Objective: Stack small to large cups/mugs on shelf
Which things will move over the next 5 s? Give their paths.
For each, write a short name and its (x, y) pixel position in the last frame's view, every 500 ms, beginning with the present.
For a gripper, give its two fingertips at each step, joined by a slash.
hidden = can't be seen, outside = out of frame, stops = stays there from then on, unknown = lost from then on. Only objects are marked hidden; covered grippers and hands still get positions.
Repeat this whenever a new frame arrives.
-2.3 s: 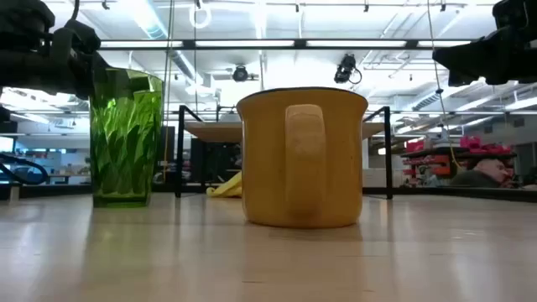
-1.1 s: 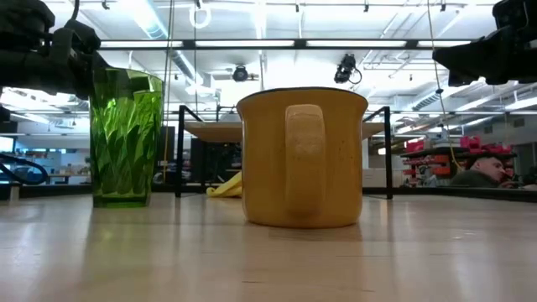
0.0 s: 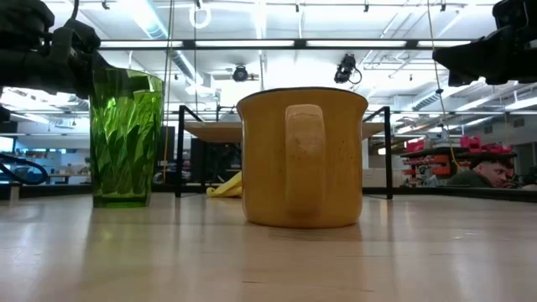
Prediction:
robot's left gripper: (147, 85)/(146, 83) (147, 54)/(146, 52) (137, 19)/(137, 19) outside outside outside (165, 2)/(165, 2) (128, 47)/(128, 47) (106, 79)/(108, 77) (108, 84)/(113, 79) (117, 94)/(123, 89)
robot's right gripper: (434, 57)/(432, 58) (434, 55)/(432, 55) (435, 23)/(434, 24) (435, 23)/(434, 24) (436, 22)/(434, 24) (436, 22)/(435, 24) (437, 31)/(436, 33) (437, 31)/(436, 33) (437, 32)/(436, 33) stops

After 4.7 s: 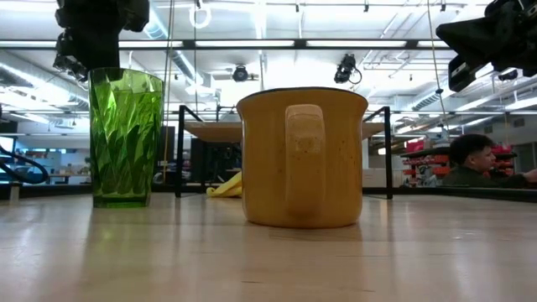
green faceted glass: (125, 138) (125, 138) (122, 137) (119, 136) (122, 115) (168, 50) (222, 43) (239, 53) (234, 73) (236, 81) (235, 83)
robot's left gripper: (111, 87)/(117, 81) (117, 100)/(123, 96) (115, 110)/(119, 107) (119, 107)/(120, 107) (129, 90)/(129, 90) (164, 36)/(165, 36) (212, 35)/(212, 35) (222, 41)/(223, 41) (221, 56)/(221, 56) (222, 67)/(222, 67) (220, 68)/(220, 68)
robot's right gripper: (437, 33)/(436, 34) (436, 37)/(435, 38) (435, 40)/(434, 41) (435, 40)/(434, 42) (435, 40)/(434, 42) (435, 40)/(434, 42) (434, 48)/(433, 49) (432, 56)/(431, 58) (431, 61)/(430, 62) (430, 72)/(429, 73) (430, 72)/(429, 73)

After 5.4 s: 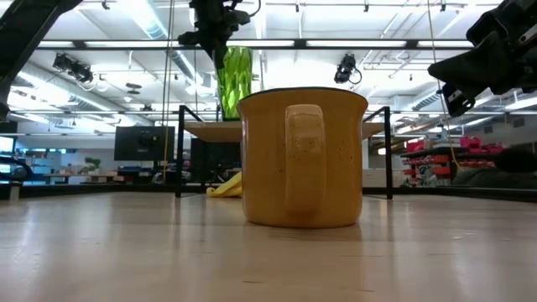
robot's left gripper: (220, 68)/(220, 68) (220, 68)/(220, 68) (210, 70)/(211, 70) (212, 68)/(213, 68) (210, 72)/(212, 72) (210, 68)/(214, 67) (209, 68)/(215, 66) (199, 45)/(208, 41) (197, 2)/outside outside outside

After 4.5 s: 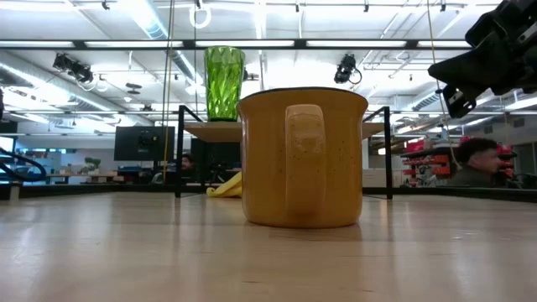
robot's left gripper: outside outside (130, 56)/(133, 53) (136, 60)/(139, 59) (124, 70)/(125, 69) (131, 56)/(130, 54) (126, 74)/(124, 70) (127, 70)/(125, 65) (129, 78)/(127, 73) (131, 83)/(128, 78) (131, 82)/(128, 77)
robot's right gripper: (430, 72)/(429, 74) (434, 69)/(433, 71) outside outside outside outside outside (344, 46)/(337, 63) (341, 94)/(339, 104) (371, 33)/(367, 49) (365, 35)/(365, 46)

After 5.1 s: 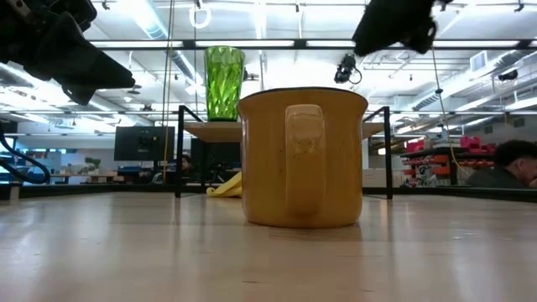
mustard yellow mug: (302, 157) (302, 157) (302, 157) (303, 157) (304, 158) (310, 158) (316, 158) (322, 157) (328, 157) (318, 109) (292, 53)
robot's right gripper: (360, 46)/(361, 56) (344, 65)/(346, 75) (338, 111)/(340, 117) (340, 120)/(343, 126) (333, 123)/(336, 129) (331, 133)/(334, 138) (333, 134)/(334, 136) (331, 133)/(332, 135) (329, 135)/(329, 137) (321, 90)/(321, 92) (303, 47)/(304, 49)

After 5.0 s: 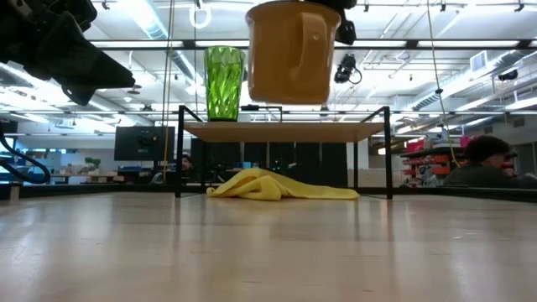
mustard yellow mug: (292, 53) (287, 53) (291, 70) (287, 83) (284, 94) (285, 94) (286, 95) (284, 99) stops
robot's left gripper: (131, 81)/(128, 77) (137, 80)/(135, 77) (150, 70)/(150, 68) (158, 80)/(158, 79) (157, 82)/(157, 81) (157, 82)/(157, 81) (157, 83)/(157, 82) stops
robot's right gripper: (303, 47)/(304, 49) (301, 46)/(301, 47) (302, 70)/(303, 71) (298, 85)/(298, 85) (294, 84)/(295, 85) (295, 85)/(296, 86) (296, 85)/(296, 86) (292, 90)/(293, 90) (289, 88)/(291, 91) (292, 91)/(295, 94) (288, 85)/(292, 88)

